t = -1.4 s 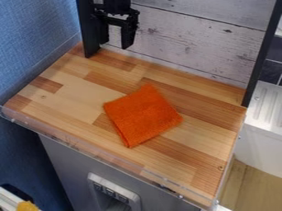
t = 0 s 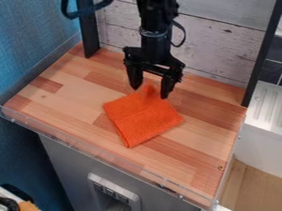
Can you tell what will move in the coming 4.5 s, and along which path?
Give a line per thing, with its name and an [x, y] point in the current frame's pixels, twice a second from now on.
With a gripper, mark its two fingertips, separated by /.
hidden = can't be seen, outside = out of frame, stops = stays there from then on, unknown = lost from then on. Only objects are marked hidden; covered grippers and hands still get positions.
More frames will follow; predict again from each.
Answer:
black robot gripper: [135, 89]/[164, 98] [148, 100]/[164, 105] [150, 110]/[160, 113] [149, 119]/[154, 120] [146, 118]/[161, 123] [144, 115]/[170, 124] [144, 114]/[180, 127] [151, 115]/[192, 130] [158, 116]/[200, 131] [162, 112]/[205, 126]

